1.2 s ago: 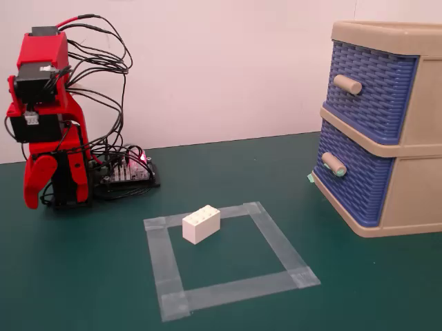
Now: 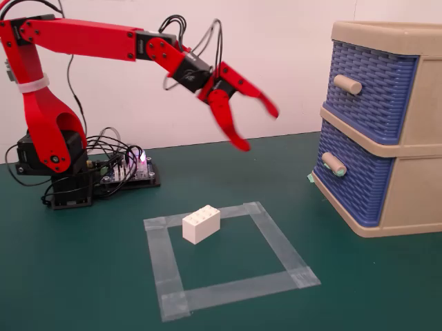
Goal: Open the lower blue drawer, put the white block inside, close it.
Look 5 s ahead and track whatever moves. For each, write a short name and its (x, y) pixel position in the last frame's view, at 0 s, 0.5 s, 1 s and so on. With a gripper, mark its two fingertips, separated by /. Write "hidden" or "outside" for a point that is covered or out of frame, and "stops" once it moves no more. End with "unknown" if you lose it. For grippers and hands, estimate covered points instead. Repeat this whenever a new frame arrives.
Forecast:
white block: (201, 224) (201, 224) (201, 224) (201, 224) (201, 224) (201, 224) (202, 225) (199, 223) (245, 141) hidden hidden
blue drawer with green-tipped handle: (388, 168) (388, 168) (380, 168) (360, 170) (318, 174) stops
red robot gripper: (248, 150)/(277, 117) (306, 169)/(319, 131) (321, 175)/(330, 145) (298, 173)/(309, 155) (231, 175)/(249, 161) (165, 191)/(198, 209) (180, 207)/(213, 227) (189, 218)/(218, 237) (234, 143)/(258, 141) (260, 94)/(291, 77) (238, 123)/(276, 109)

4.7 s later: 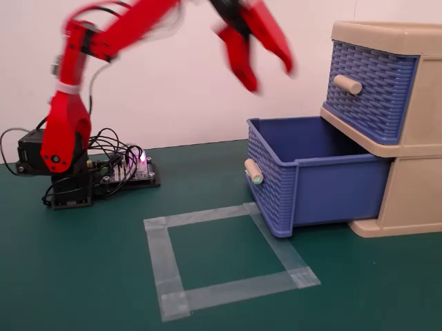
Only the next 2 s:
blue drawer with green-tipped handle: (318, 174) (323, 173) (346, 171) (372, 169) (388, 168)
red robot gripper: (255, 92)/(290, 73) (227, 143)/(266, 133) (159, 168)/(204, 161) (82, 187)/(131, 181) (35, 198)/(87, 192)

